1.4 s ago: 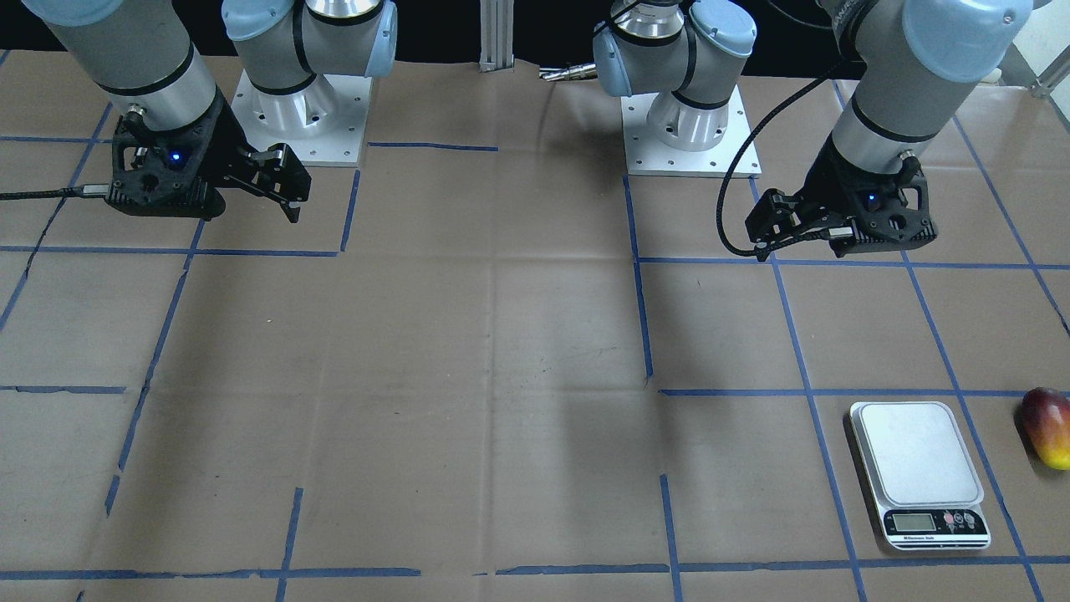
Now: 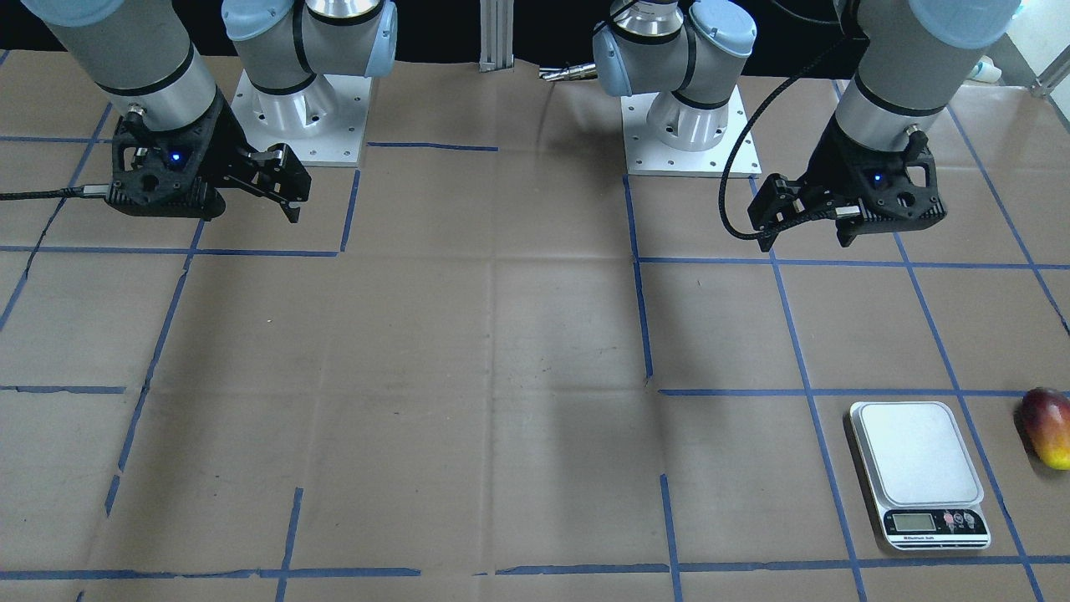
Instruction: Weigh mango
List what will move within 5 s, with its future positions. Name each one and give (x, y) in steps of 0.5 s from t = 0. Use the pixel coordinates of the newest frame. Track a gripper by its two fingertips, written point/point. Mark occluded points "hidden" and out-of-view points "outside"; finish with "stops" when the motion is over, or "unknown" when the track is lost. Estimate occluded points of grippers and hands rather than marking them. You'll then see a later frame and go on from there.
robot's left gripper: (835, 244)/(762, 248) (817, 241)/(745, 241) (817, 239)/(744, 239) (840, 250)/(770, 253) (917, 293)/(857, 301) (1025, 381)/(962, 382) outside/(1046, 427) outside/(1028, 441) outside/(1021, 428) (1065, 418)/(1027, 416) (1003, 450)/(959, 446)

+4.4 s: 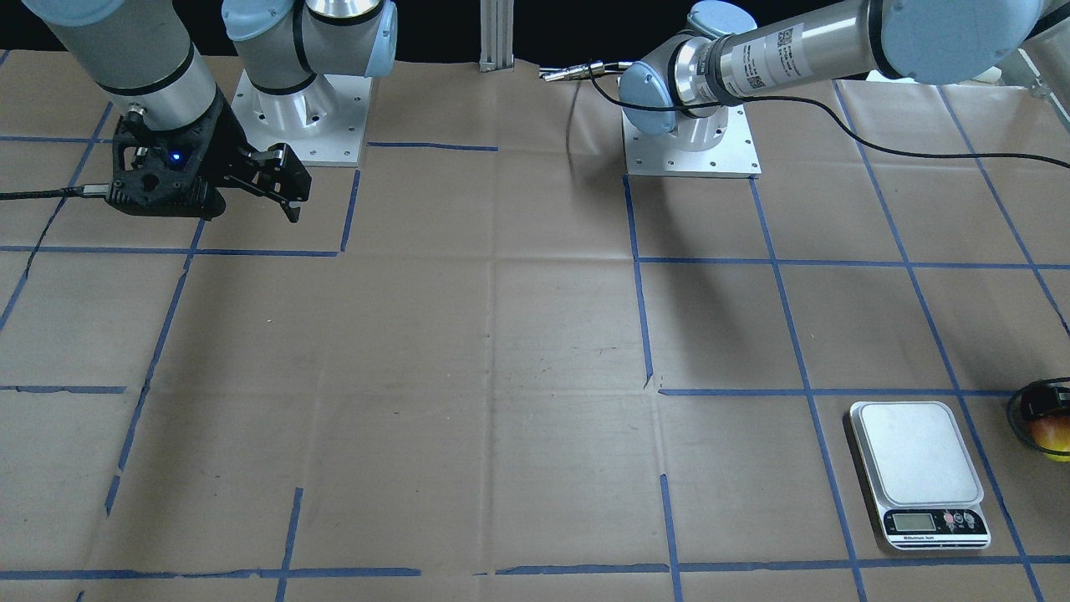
red-yellow mango: (1050, 425) (1048, 425) (986, 436) (930, 448) (953, 453) stops
robot's left gripper: (1062, 419)/(1024, 417) (1031, 441)/(988, 437) (950, 446)/(907, 443) (944, 443)/(902, 440) (964, 447)/(923, 445) (963, 453)/(922, 451) (976, 446)/(915, 442) (1001, 385)/(928, 383) (862, 273)/(783, 275) (797, 227)/(719, 223) (797, 218)/(720, 215)

